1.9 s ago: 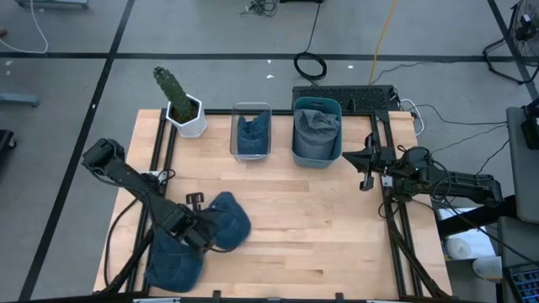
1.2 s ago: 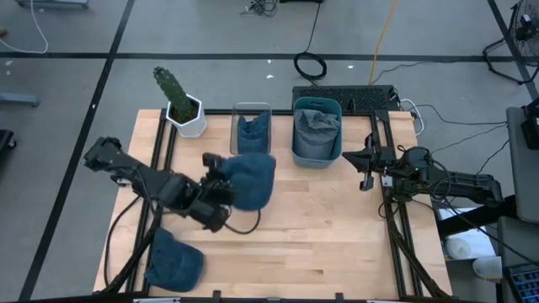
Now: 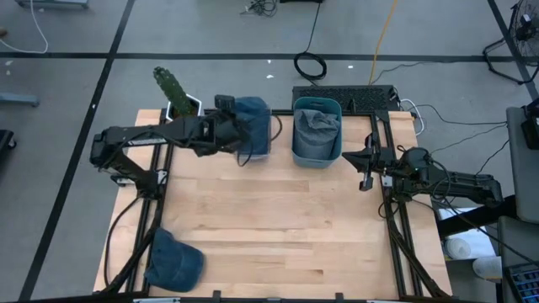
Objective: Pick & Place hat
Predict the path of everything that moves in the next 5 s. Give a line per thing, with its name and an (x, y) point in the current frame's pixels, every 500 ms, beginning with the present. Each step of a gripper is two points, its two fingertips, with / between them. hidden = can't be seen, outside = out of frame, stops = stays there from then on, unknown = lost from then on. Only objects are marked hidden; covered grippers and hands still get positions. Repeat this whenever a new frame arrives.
robot's left gripper: (235, 113)/(235, 113) (243, 112)/(243, 113) (245, 115)/(245, 116) (251, 120)/(251, 120) (247, 121)/(247, 122) (245, 112)/(245, 118) (248, 102)/(251, 114) (234, 123)/(235, 126) (238, 126)/(238, 126) (237, 134)/(237, 134) (236, 126)/(237, 126)

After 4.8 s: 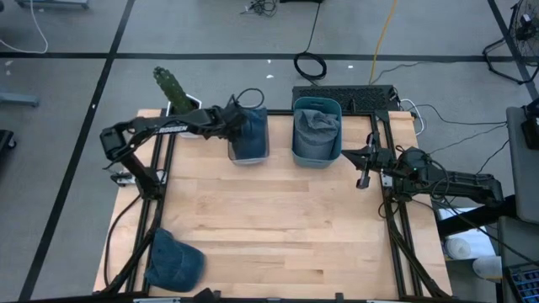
robot's left gripper: (237, 131)/(237, 131) (237, 122)/(238, 123) (245, 139)/(245, 139) (248, 145)/(248, 145) (246, 146)/(246, 146) (243, 136)/(244, 137) (253, 135)/(253, 135) (250, 142)/(251, 142) (250, 145)/(250, 146) (249, 146)/(249, 146) (243, 147)/(243, 147)

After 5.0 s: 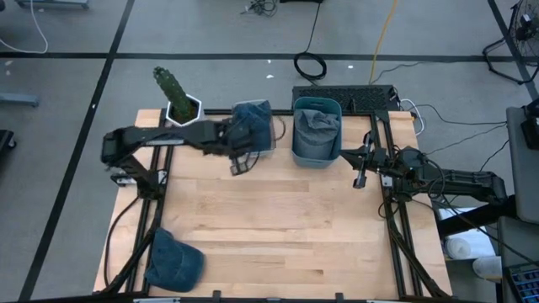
blue baseball cap: (174, 262) (174, 262) (174, 262) (175, 261) (175, 260) (191, 253) (230, 235) (246, 214) (248, 193) (245, 170) (242, 145)
robot's left gripper: (243, 147)/(243, 147) (206, 206)/(206, 207) (172, 246)/(177, 248) (162, 265)/(173, 268) (162, 262)/(173, 264) (185, 258)/(189, 260) (226, 235)/(226, 236) (243, 218)/(243, 218) (240, 197)/(240, 197) (236, 175)/(236, 175) (234, 148)/(234, 148)

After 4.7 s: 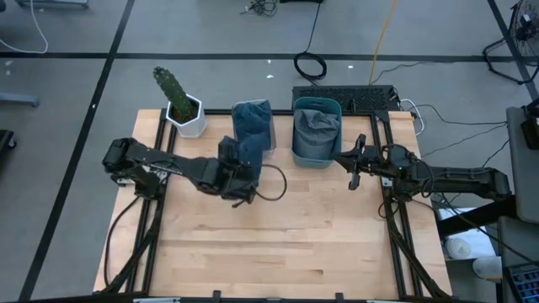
blue baseball cap: (243, 162) (242, 135) (250, 118) (253, 112) (253, 114) (253, 116) (252, 119) (250, 121) stops
robot's left gripper: (236, 165)/(236, 165) (236, 138)/(236, 138) (247, 122)/(247, 122) (249, 114)/(250, 114) (251, 121)/(251, 121) (251, 120)/(251, 120) (251, 123)/(251, 123) (246, 133)/(246, 133) (249, 139)/(249, 140) (249, 137)/(250, 139) (251, 136)/(255, 146)

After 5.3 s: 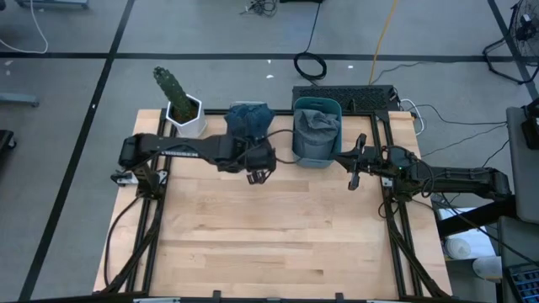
robot's left gripper: (254, 142)/(258, 153) (257, 171)/(258, 183) (267, 187)/(267, 199) (246, 176)/(247, 188) (213, 169)/(214, 180) (209, 171)/(209, 182) stops
robot's right gripper: (331, 154)/(331, 154) (331, 154)/(331, 154) (331, 155)/(331, 155) (330, 155)/(330, 155) (334, 153)/(334, 153) (333, 164)/(333, 164) stops

